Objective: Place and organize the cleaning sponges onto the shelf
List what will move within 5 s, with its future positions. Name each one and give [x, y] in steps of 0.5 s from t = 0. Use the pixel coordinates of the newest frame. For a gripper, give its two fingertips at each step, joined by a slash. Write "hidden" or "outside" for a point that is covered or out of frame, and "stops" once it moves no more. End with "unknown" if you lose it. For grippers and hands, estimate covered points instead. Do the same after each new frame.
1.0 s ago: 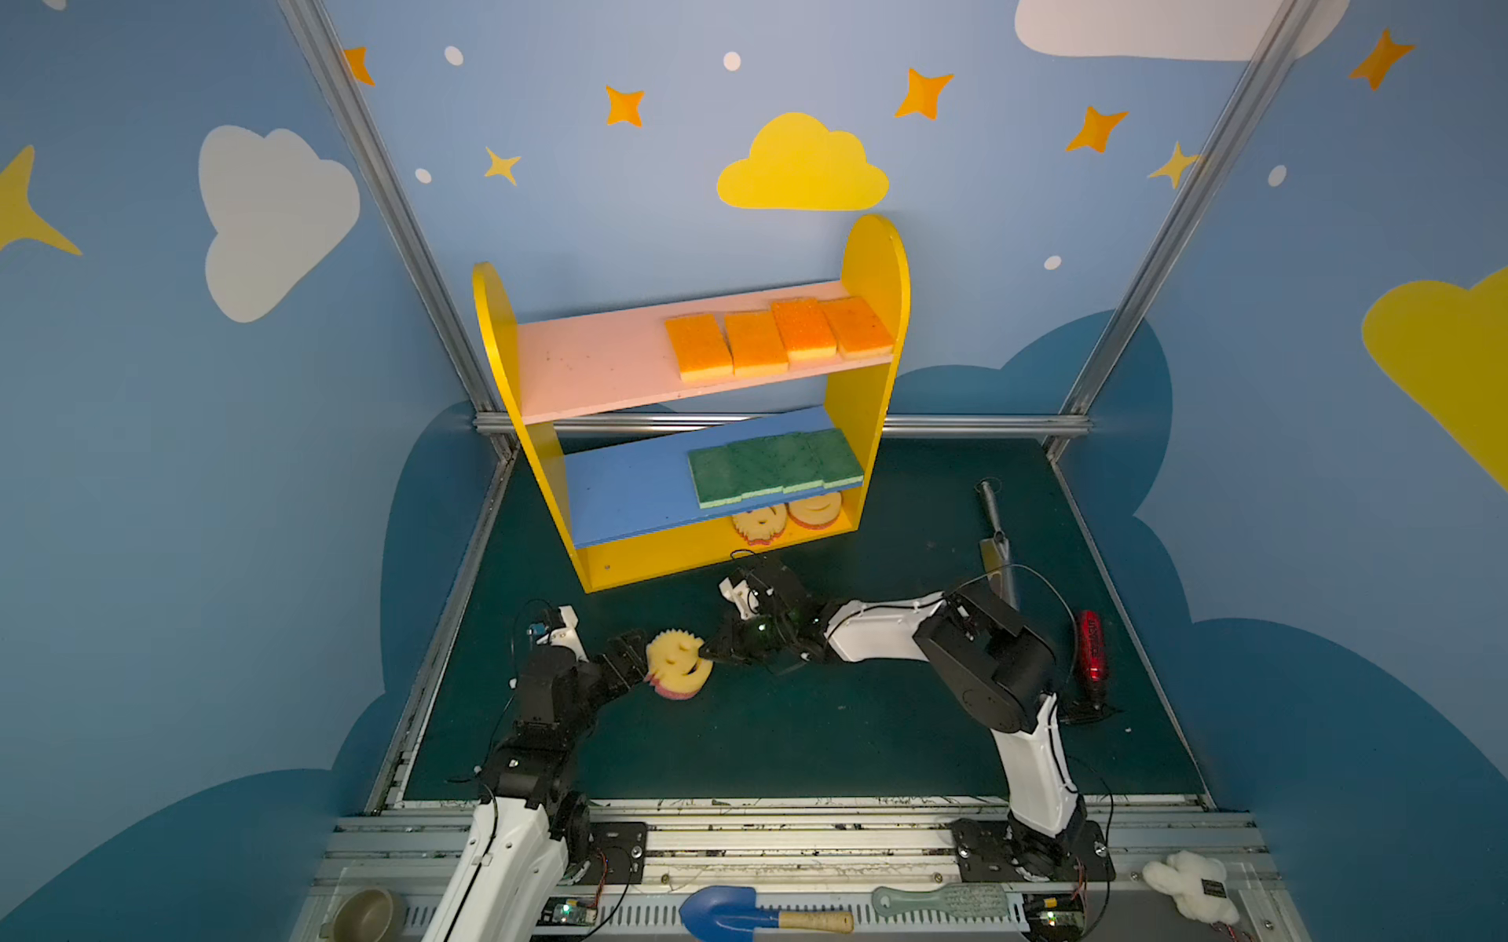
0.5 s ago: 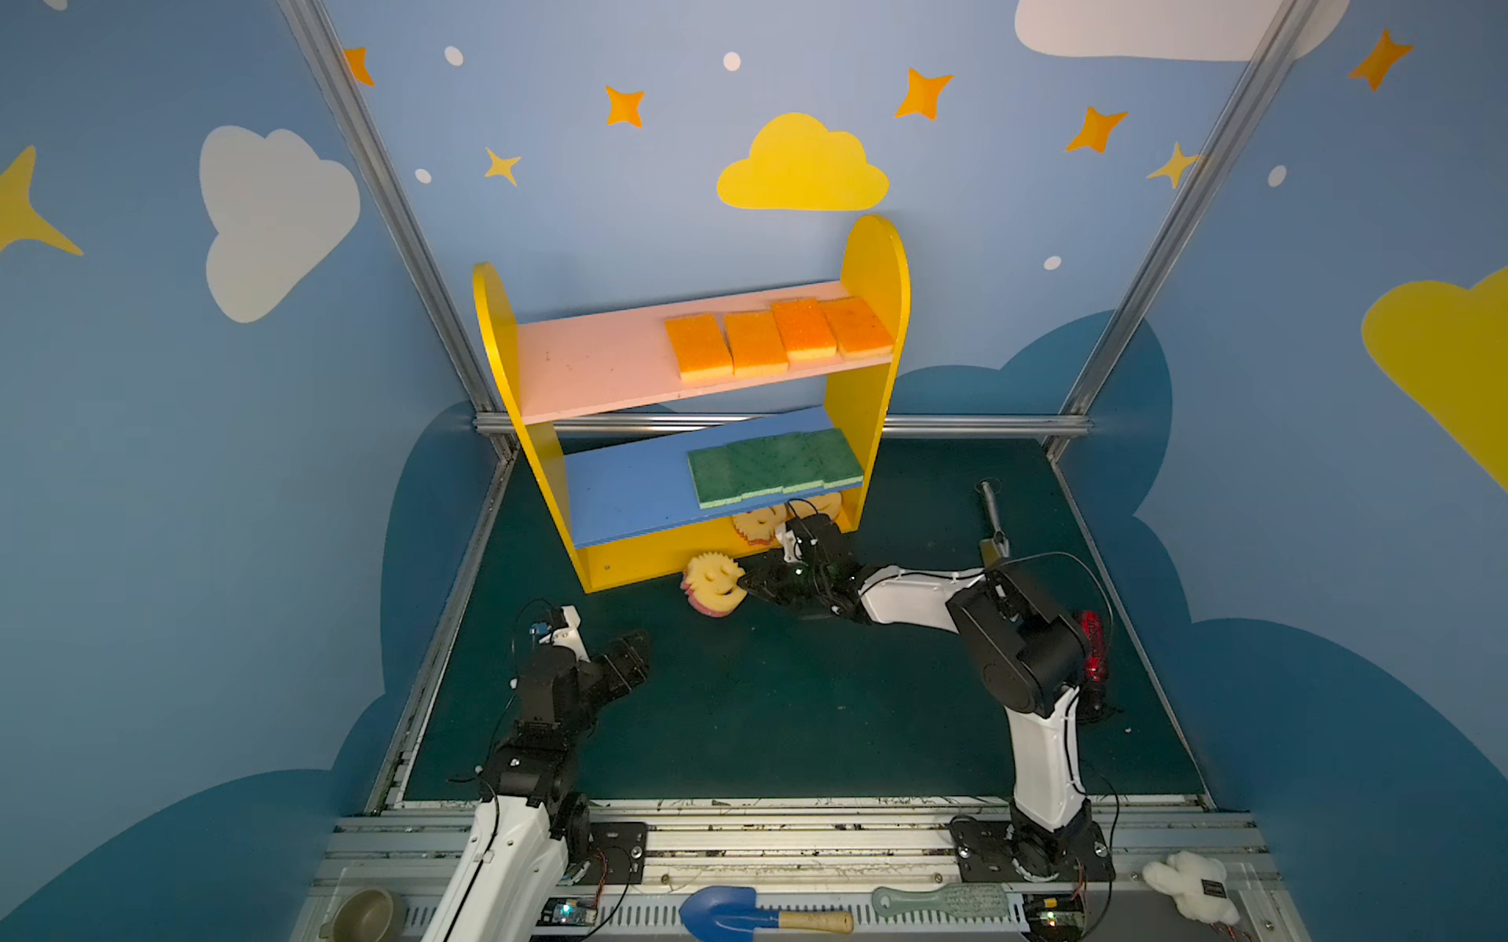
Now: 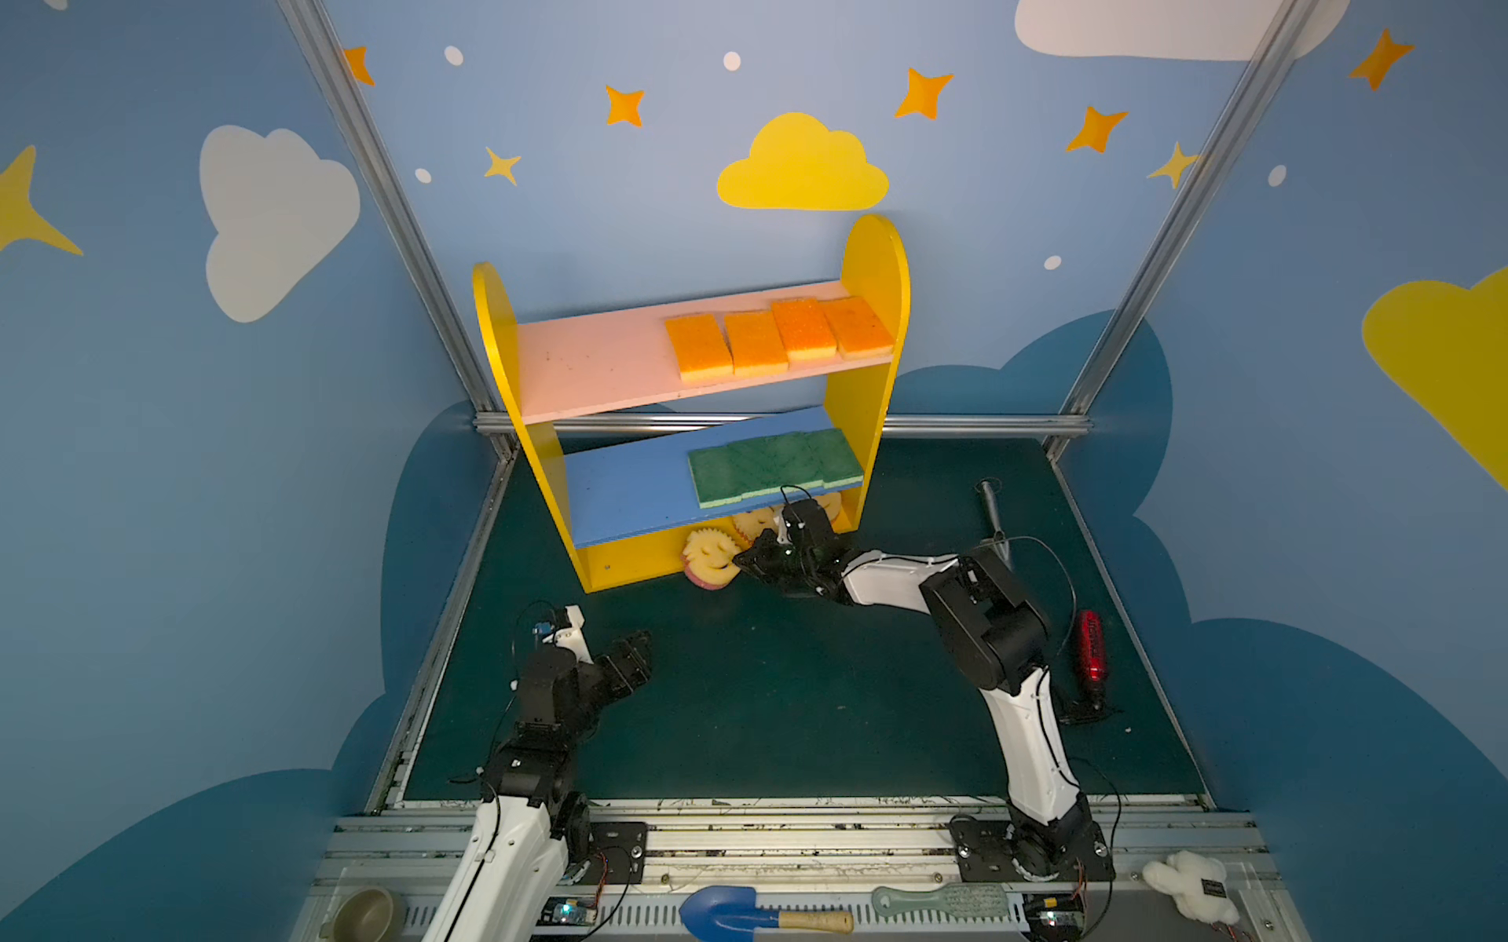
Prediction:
round yellow smiley sponge: [712, 558] [712, 542] [704, 539] stops
robot's left gripper: [612, 654]/[650, 636] [614, 653]/[651, 635] [614, 654]/[652, 636] [614, 656]/[652, 637] [635, 663]/[670, 646] [667, 646]/[704, 628] [693, 589]/[723, 570] [706, 574]/[713, 569] [708, 563]/[714, 557] [715, 576]/[726, 569] [715, 587]/[745, 581]
robot's right gripper: [735, 558]/[736, 559] [733, 543]/[734, 543] [729, 534]/[734, 541] [723, 530]/[736, 546] [742, 562]/[758, 575] [820, 579]/[837, 593] [871, 580]/[887, 596] [870, 590]/[880, 604] [869, 593]/[879, 607] [877, 586]/[888, 599] [902, 573]/[919, 587]

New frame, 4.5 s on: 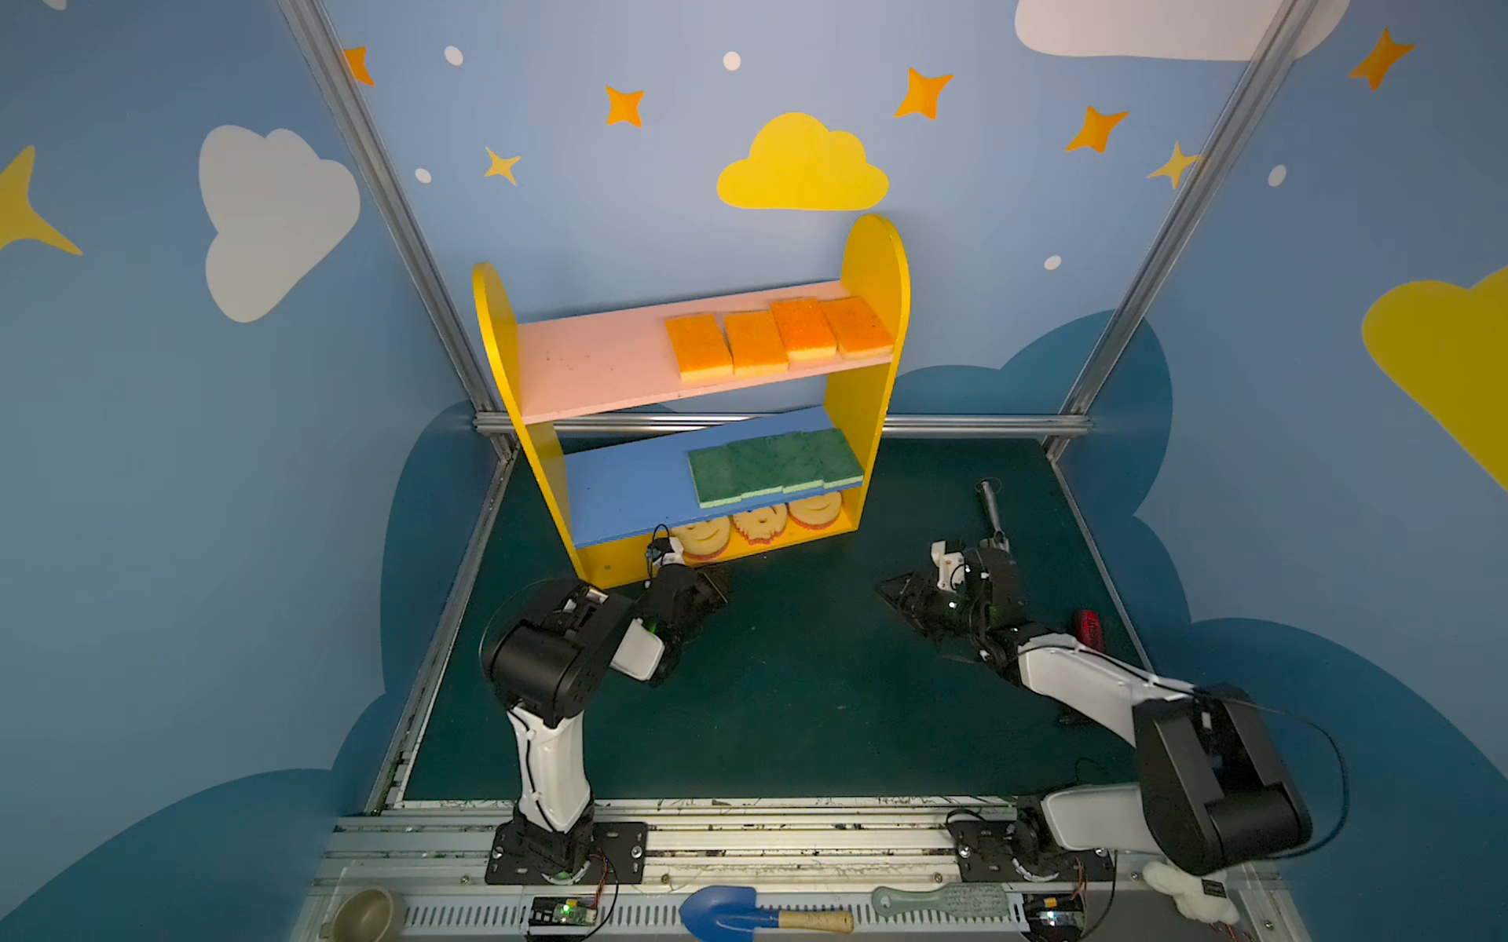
robot's left gripper: [715, 576]/[726, 569] [715, 587]/[745, 581] [644, 617]/[700, 616] [567, 608]/[628, 589] [548, 598]/[601, 577] [548, 581]/[600, 565] [596, 588]/[651, 594] [590, 561]/[644, 565] stops
robot's right gripper: [877, 586]/[888, 599] [902, 573]/[919, 587] [897, 602]/[933, 608] [924, 587]/[974, 598] [970, 559]/[1029, 571] [968, 580]/[1027, 588] [955, 585]/[1014, 589] [965, 553]/[1021, 559] [957, 566]/[1011, 571] stops

